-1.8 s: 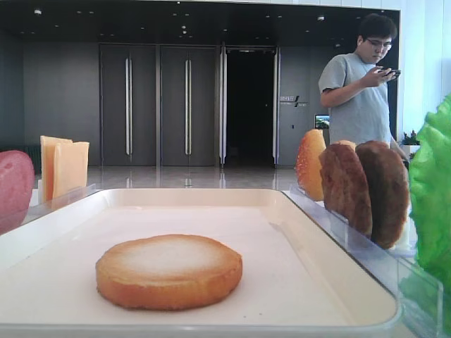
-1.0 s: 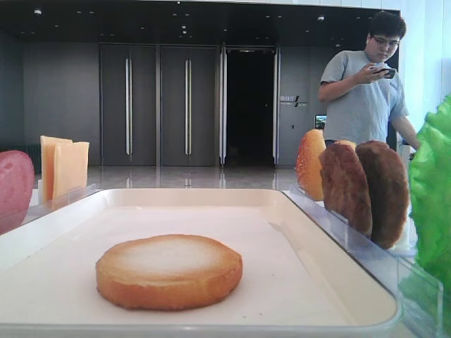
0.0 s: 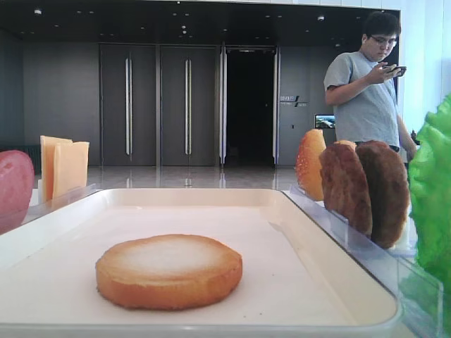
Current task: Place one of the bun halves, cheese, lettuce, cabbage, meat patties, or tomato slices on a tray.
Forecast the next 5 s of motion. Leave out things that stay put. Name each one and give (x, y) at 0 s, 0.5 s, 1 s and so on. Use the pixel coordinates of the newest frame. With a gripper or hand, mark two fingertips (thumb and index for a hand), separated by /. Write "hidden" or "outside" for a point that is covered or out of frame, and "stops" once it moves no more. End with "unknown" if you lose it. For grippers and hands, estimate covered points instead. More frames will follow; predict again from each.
green lettuce leaf: (438, 190) (438, 190) (438, 190) (438, 190) (438, 190) (438, 190) (434, 185) (431, 144) (428, 91) (381, 53) (116, 25)
human hand on the left: (386, 63)/(397, 66) (384, 65)/(394, 67) (381, 67)/(390, 68) (377, 65)/(385, 68) (376, 64)/(385, 66) (356, 62)/(367, 63) (341, 60)/(353, 62) (338, 59)/(349, 61) (340, 58)/(351, 60) outside (362, 55)/(373, 57)
human hand on the right: (409, 159)/(414, 162) (409, 160)/(415, 162) (409, 160)/(416, 162) (409, 159)/(416, 162) (406, 160)/(413, 162) outside outside outside outside (389, 139)/(394, 143) (388, 139)/(393, 142)

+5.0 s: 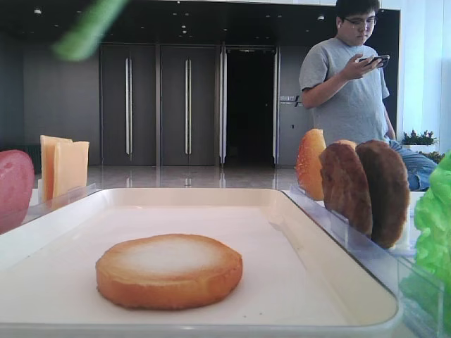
green lettuce leaf: (93, 23) (12, 11) (42, 114) (75, 154) (107, 194) (124, 210) (139, 211) (152, 211) (160, 217) (168, 229) (170, 241)
human hand on the left: (362, 55)/(373, 57) (358, 60)/(371, 62) (354, 61)/(366, 63) (367, 62)/(378, 65) (380, 63)/(390, 66) (380, 63)/(390, 66) (375, 65)/(384, 65) (376, 66)/(384, 66) (379, 66)/(389, 67) (381, 66)/(390, 68) outside
human hand on the right: (388, 139)/(393, 142) (386, 139)/(390, 142) (387, 139)/(392, 143) outside outside (393, 152)/(400, 156) (399, 155)/(406, 159) (402, 156)/(410, 161) (402, 155)/(409, 161) (404, 156)/(412, 162) (412, 155)/(420, 163)
robot's right gripper: outside outside (59, 53)/(63, 58) (136, 105)/(139, 108) (144, 131)/(147, 134) (146, 147)/(149, 150) (151, 152)/(154, 154) (184, 155)/(187, 158) (185, 156)/(191, 162) (183, 155)/(211, 181) (202, 185)/(237, 202)

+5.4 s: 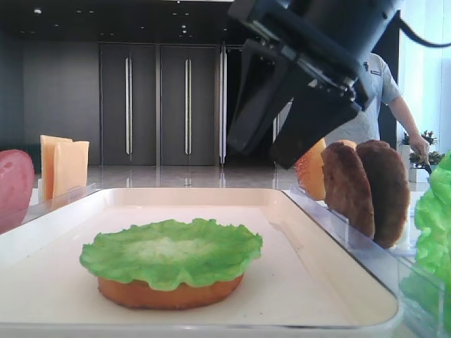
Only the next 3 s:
human hand on the left: outside (318, 66)/(333, 68) (329, 65)/(343, 67) (340, 64)/(353, 66) (351, 64)/(363, 66) (360, 65)/(372, 68) (369, 66)/(381, 69)
human hand on the right: (418, 155)/(428, 165) (410, 161)/(426, 168) outside outside outside outside (407, 162)/(423, 168)
robot's right gripper: (240, 156)/(272, 167) (326, 65)/(356, 80) outside outside outside outside outside

